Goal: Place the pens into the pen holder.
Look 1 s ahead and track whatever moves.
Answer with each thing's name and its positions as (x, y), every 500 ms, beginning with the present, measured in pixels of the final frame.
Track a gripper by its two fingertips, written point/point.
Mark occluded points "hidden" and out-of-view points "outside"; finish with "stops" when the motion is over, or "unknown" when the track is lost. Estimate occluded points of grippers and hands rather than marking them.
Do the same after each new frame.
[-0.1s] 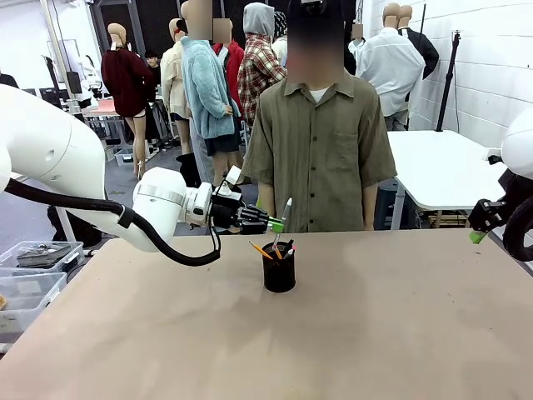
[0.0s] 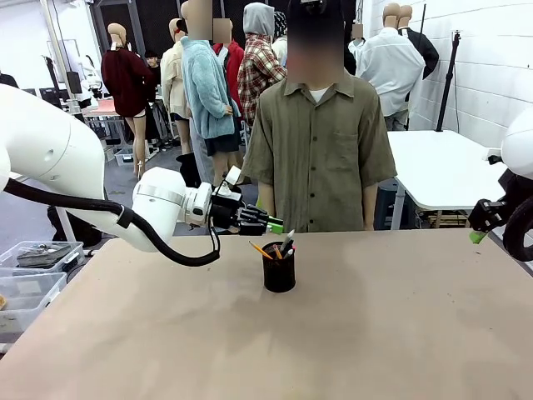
robot's left gripper: (283, 229)/(283, 224) (273, 232)/(275, 220) (219, 214)/(212, 201)

